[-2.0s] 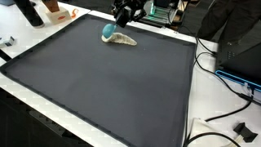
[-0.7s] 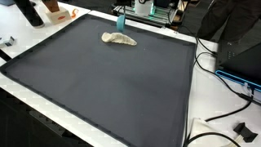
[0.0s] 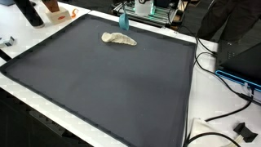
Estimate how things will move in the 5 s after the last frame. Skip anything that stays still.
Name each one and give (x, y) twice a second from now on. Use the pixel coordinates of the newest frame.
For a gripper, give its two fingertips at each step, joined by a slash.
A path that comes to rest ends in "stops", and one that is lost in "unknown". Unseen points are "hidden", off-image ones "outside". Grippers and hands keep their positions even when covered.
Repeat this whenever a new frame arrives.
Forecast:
blue measuring scoop: (124, 18) (126, 17) (127, 17) (127, 17) (125, 19) (123, 23) (122, 27) (122, 28) (123, 27) (123, 23) (122, 19)
gripper: (118, 6)/(128, 4) (119, 7)/(127, 3) (121, 7)/(127, 1) (119, 11)/(124, 4) (116, 14)/(120, 7) (115, 19)/(118, 12) (115, 23)/(116, 17) (115, 24)/(116, 19) (116, 23)/(116, 19) (115, 17)/(115, 15) (116, 11)/(117, 10)

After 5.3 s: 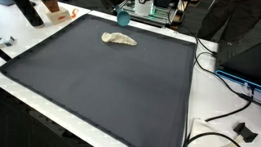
blue measuring scoop: (122, 16) (119, 7) (117, 1) hidden hidden (112, 0) (112, 2) (116, 4) (120, 8) (118, 16) (116, 23)
gripper: (115, 5)/(116, 6) outside outside outside outside outside outside outside (114, 1)/outside (113, 11)/(116, 4) (110, 19)/(112, 13)

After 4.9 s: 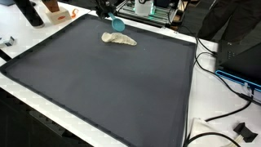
blue measuring scoop: (116, 22) (116, 27) (116, 32) (116, 34) (115, 34) (115, 34) (115, 35) (116, 35) (116, 35) (116, 34) (117, 32)
gripper: (110, 18)/(112, 12) (109, 23)/(110, 18) (109, 29)/(110, 23) (109, 30)/(111, 25) (109, 32)/(110, 26) (109, 32)/(109, 27) (109, 32)/(110, 27) (109, 32)/(110, 27) (109, 32)/(110, 27) (109, 30)/(111, 26) (110, 27)/(114, 24)

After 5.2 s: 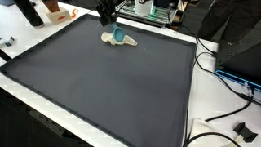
blue measuring scoop: (117, 32) (120, 21) (122, 10) (126, 5) (129, 1) (130, 0) (127, 0) (114, 0) (98, 1) hidden hidden
gripper: (111, 24)/(115, 22) (113, 13)/(119, 12) outside outside outside outside outside outside outside outside outside/(98, 2)

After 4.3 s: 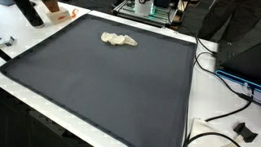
blue measuring scoop: hidden hidden (88, 2) (89, 10) (90, 18) (92, 23) (94, 27) (96, 27) (98, 24) (104, 22) (110, 22)
gripper: outside outside outside/(96, 7) (92, 6)/(94, 16) (94, 14)/(97, 23) (96, 20)/(100, 28) (98, 23)/(102, 31) (100, 21)/(105, 30) (101, 16)/(108, 25) (106, 10)/(115, 19) (116, 6)/(126, 13)

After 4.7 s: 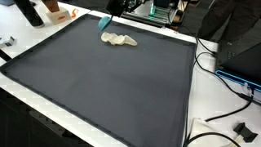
blue measuring scoop: (106, 22) (112, 22) (118, 22) (124, 23) (130, 21) (128, 20) (121, 23) (117, 28) (114, 33) (111, 37) (110, 36)
gripper: (109, 9)/(118, 17) (118, 5)/(129, 11) (118, 6)/(129, 8) (119, 10)/(128, 9) (122, 12)/(129, 8) (120, 12)/(124, 7) (113, 17)/(115, 11) (108, 24)/(109, 19) (106, 28)/(105, 24) (106, 31)/(103, 29) (106, 29)/(102, 30)

